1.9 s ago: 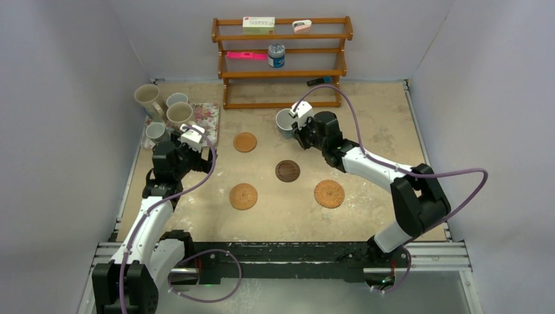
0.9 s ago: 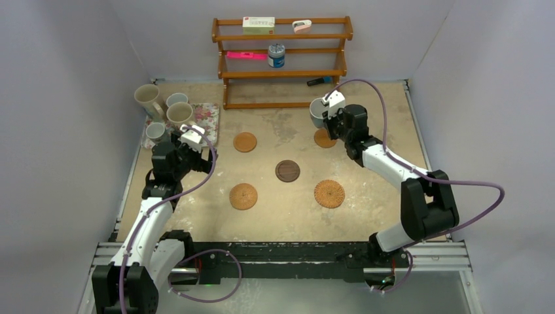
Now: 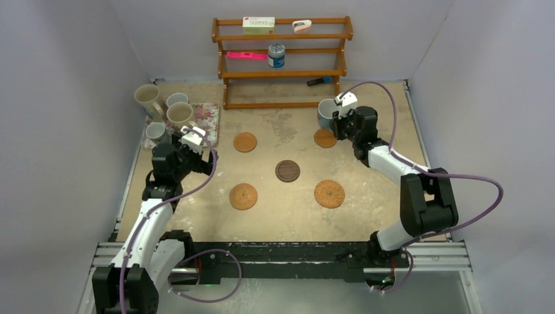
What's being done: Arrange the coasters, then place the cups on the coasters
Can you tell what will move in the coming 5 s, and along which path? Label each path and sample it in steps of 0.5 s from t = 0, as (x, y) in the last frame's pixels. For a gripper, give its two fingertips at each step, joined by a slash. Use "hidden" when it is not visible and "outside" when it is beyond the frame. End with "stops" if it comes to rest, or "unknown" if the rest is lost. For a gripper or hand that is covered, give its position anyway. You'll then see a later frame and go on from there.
blue-grey mug: (328, 114) (327, 118) (327, 120) (327, 123) stops
robot's right gripper: (331, 124)/(335, 123) (331, 128)/(334, 126) (331, 130)/(334, 129) (331, 133)/(334, 132) stops

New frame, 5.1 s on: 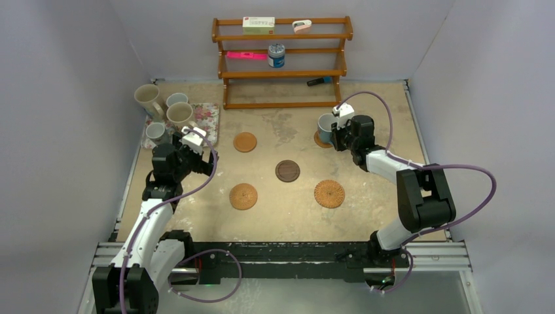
robot's left gripper: (195, 144)/(218, 157) (195, 144)/(219, 157) (195, 144)/(219, 157) (195, 144)/(219, 157) (195, 144)/(219, 157) (195, 144)/(219, 157) (195, 144)/(219, 157) (195, 144)/(219, 157) (195, 144)/(219, 157) (190, 142)/(215, 154) (174, 118)/(202, 126)
robot's right gripper: (331, 137)/(335, 136) (331, 138)/(335, 136) (331, 138)/(335, 135) (331, 138)/(336, 135) (331, 138)/(336, 135) (331, 138)/(337, 135) (331, 138)/(338, 134) (328, 139)/(343, 132) (326, 136)/(348, 127) stops

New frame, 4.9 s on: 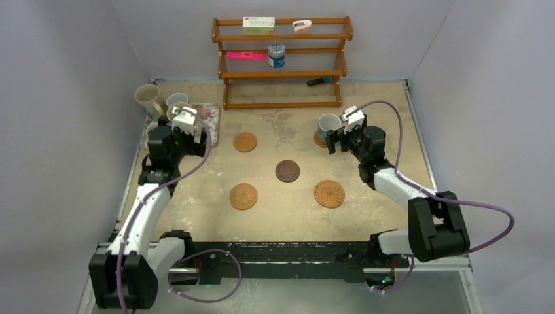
orange mug with pale interior: (179, 105) hidden hidden (179, 105) hidden hidden hidden hidden (200, 108) (204, 109) (207, 109)
wide cream mug: (182, 117) (182, 117) (182, 117) (182, 118) (182, 119) (182, 119) (183, 119) (185, 121) (186, 122) (188, 123) (190, 125)
robot's left gripper: (177, 129)/(204, 137) (169, 89)/(198, 95) (170, 86)/(196, 89) (166, 95)/(191, 95) (166, 103)/(190, 101) (167, 102)/(191, 100) (173, 102)/(196, 100) (180, 101)/(202, 100) (191, 101)/(213, 102) (192, 99)/(215, 101) (173, 88)/(201, 93)

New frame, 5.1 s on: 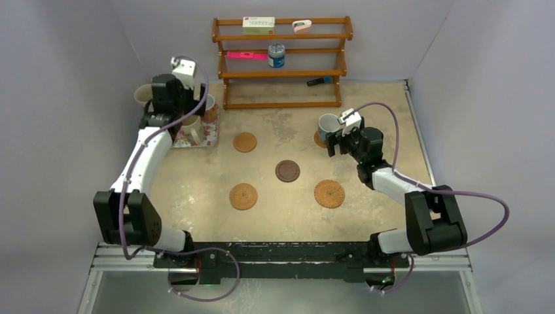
wide cream mug: (190, 126) hidden hidden (182, 122) (180, 120) (177, 117) stops
robot's left gripper: (175, 96)/(203, 102) (178, 124)/(204, 132) (173, 118)/(199, 125) (171, 119)/(195, 126) (168, 119)/(191, 126) (164, 113)/(187, 120) (164, 106)/(188, 113) (185, 92)/(209, 103) (197, 96)/(219, 106) (194, 100)/(216, 108) (195, 100)/(217, 107)

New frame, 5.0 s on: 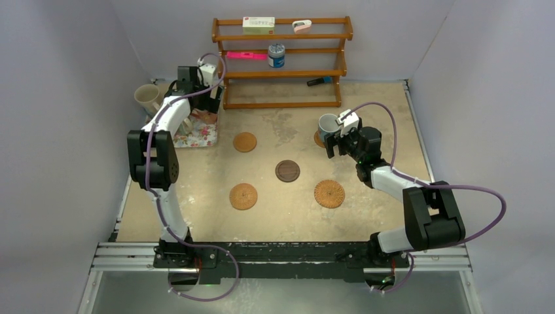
orange mug with pale interior: (206, 111) (206, 111) (206, 111) (206, 111) (206, 111) (205, 110) (210, 109) (226, 110) (238, 109) (232, 113) (228, 114)
robot's left gripper: (195, 100)/(218, 107) (196, 99)/(218, 106) (197, 99)/(219, 106) (196, 100)/(218, 106) (198, 101)/(218, 107) (198, 102)/(218, 107) (199, 97)/(220, 101) (216, 98)/(237, 104) (230, 99)/(250, 106) (223, 102)/(245, 107) (216, 103)/(238, 107)

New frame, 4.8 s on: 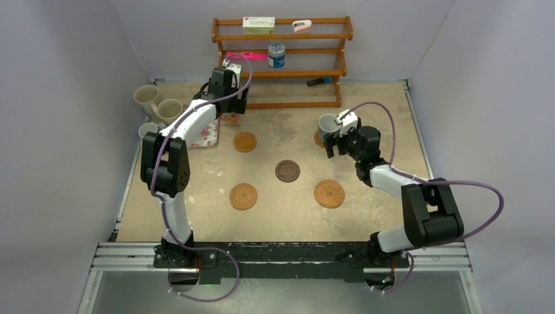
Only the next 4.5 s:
robot's left gripper: (219, 102)/(241, 107) (212, 106)/(234, 109) (215, 108)/(237, 111) (217, 108)/(238, 111) (218, 108)/(239, 111) (218, 105)/(241, 108) (215, 92)/(239, 96) (203, 94)/(226, 103) (208, 100)/(226, 114) (207, 104)/(222, 120)

